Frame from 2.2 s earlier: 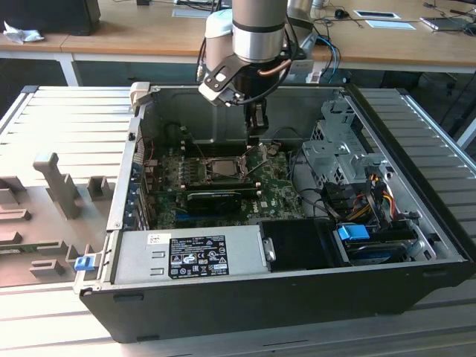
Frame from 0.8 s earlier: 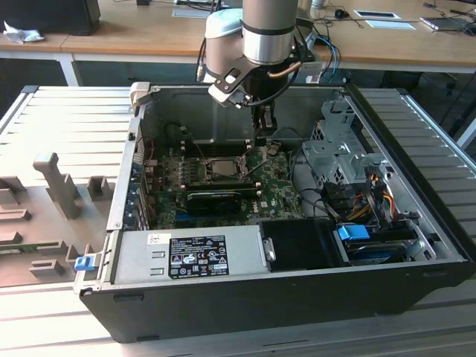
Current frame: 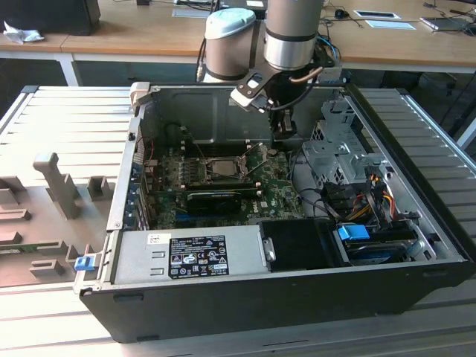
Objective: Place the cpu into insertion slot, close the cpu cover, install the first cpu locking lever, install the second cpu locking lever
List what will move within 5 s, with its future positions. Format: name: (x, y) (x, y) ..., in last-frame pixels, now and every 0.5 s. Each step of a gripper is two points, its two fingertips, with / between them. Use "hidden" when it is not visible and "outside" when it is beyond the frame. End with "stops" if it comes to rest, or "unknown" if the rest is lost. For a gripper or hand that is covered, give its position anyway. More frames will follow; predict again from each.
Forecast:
metal CPU socket cover: (254, 158) (253, 158) (251, 158) (250, 157) (248, 157) (247, 157) stops
gripper: (276, 149)/(276, 149) (274, 155)/(274, 154) (273, 155)/(273, 155) (271, 153)/(271, 153) (262, 153)/(262, 153) (259, 153)/(259, 153) (258, 153)/(258, 153) stops

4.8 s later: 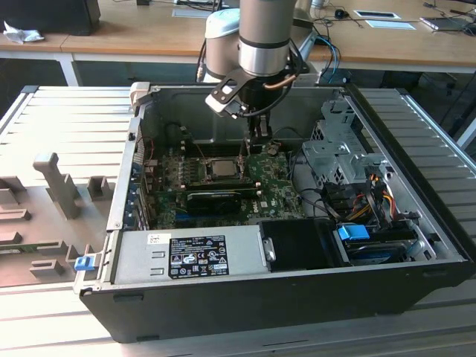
metal CPU socket cover: (244, 155) (243, 155) (241, 157) (237, 160) (233, 163) (229, 166) (225, 168) stops

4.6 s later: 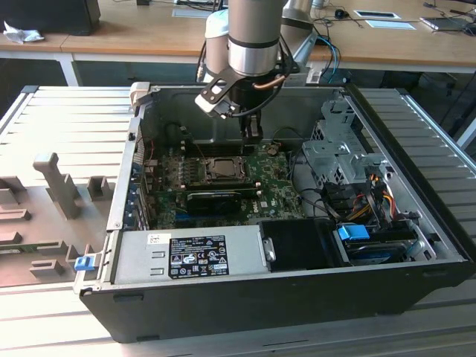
gripper: (248, 154)/(248, 153) (247, 154)/(247, 153) (246, 154)/(246, 153) (242, 155)/(242, 155) (233, 157)/(233, 157) (228, 158)/(228, 157) (224, 158)/(224, 157) stops

